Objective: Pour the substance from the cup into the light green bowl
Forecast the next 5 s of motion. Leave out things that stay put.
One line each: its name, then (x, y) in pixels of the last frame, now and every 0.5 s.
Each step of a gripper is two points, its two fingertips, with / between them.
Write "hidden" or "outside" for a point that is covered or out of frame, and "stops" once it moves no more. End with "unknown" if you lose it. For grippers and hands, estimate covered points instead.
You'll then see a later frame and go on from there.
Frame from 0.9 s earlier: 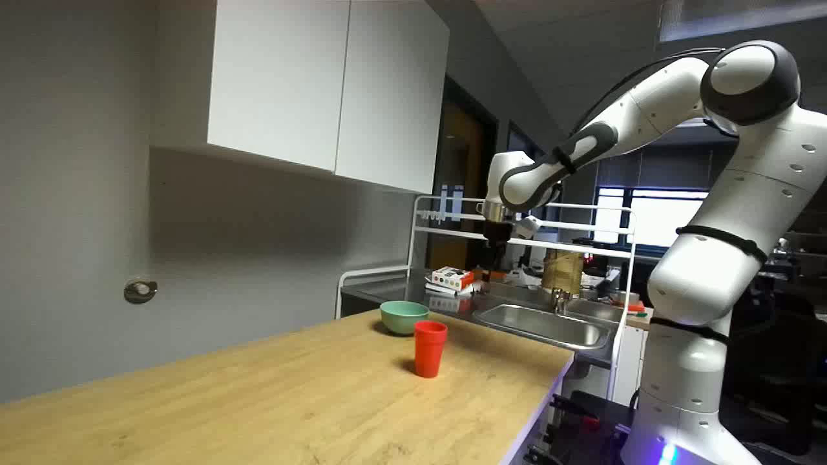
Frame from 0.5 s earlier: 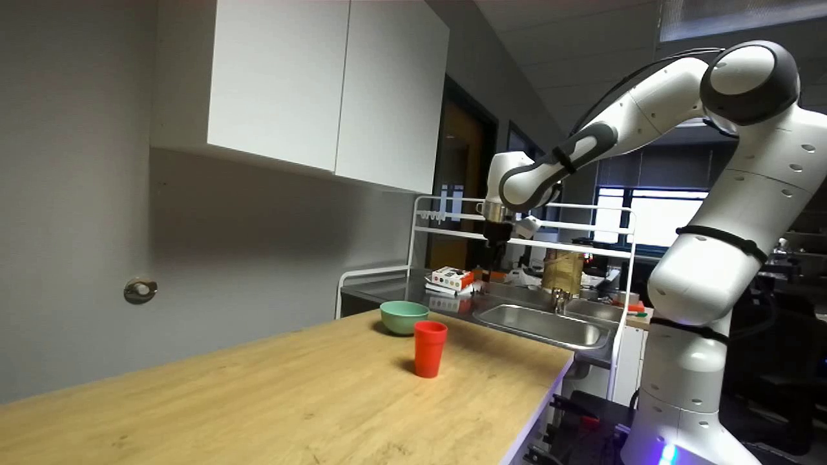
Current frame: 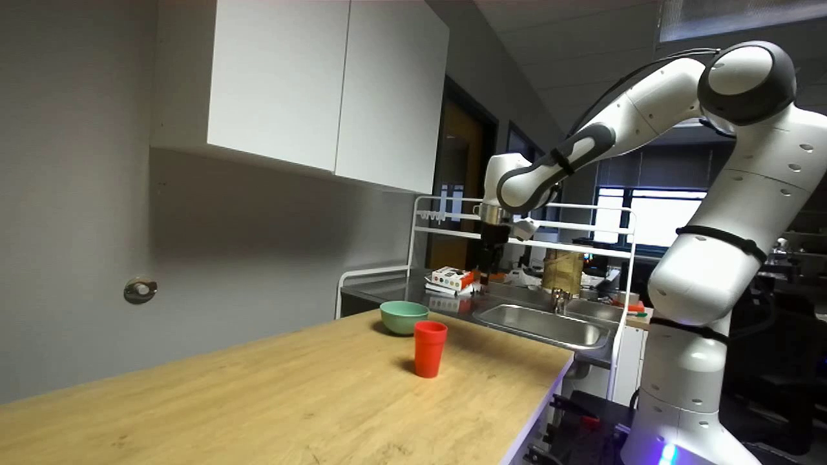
red plastic cup: (429, 349) (429, 349) (429, 349) (429, 349) (429, 349) (428, 349) (427, 347) (422, 343) (416, 320) (407, 281) (402, 267)
gripper: (495, 272)/(485, 282) (474, 285)/(469, 300) (455, 287)/(456, 307) (442, 297)/(448, 319) (433, 313)/(444, 334) (427, 329)/(439, 344) (428, 338)/(436, 349) (428, 345)/(431, 349) (419, 322)/(420, 323) (413, 276)/(413, 276) (406, 265)/(406, 265)

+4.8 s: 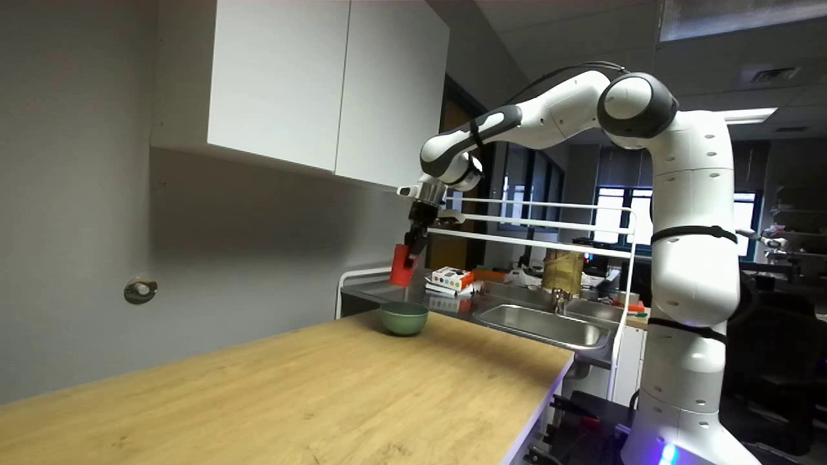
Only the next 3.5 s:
red plastic cup: (403, 265) (400, 270) (398, 274) (392, 278) (387, 277) (383, 274) (382, 268) (380, 260)
gripper: (409, 266)/(409, 266) (402, 263)/(403, 263) (402, 268)/(403, 267) (397, 275)/(397, 274) (389, 276)/(389, 275) (388, 270)/(389, 268) (387, 255)/(388, 253) (386, 251)/(387, 249)

